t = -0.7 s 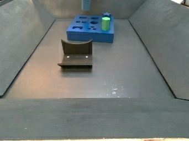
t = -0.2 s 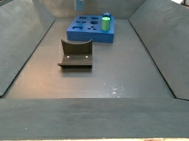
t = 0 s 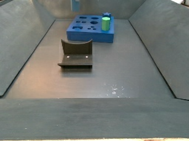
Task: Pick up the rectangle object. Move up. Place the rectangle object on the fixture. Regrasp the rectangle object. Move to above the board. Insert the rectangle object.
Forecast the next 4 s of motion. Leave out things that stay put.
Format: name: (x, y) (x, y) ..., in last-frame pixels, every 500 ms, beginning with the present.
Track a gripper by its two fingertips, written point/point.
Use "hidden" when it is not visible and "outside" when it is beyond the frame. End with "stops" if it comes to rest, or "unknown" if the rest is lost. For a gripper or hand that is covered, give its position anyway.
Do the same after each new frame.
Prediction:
light blue rectangular block: (75, 4) (76, 5) (77, 5) (77, 5) (79, 7) (81, 9) (82, 10) (82, 11) (82, 17)
gripper: outside/(77, 0) outside/(77, 2) outside/(78, 0) outside/(78, 0) (81, 1)/(81, 3) (81, 6)/(81, 8) (86, 7)/(85, 9) (84, 11)/(84, 13) (83, 16)/(83, 18)

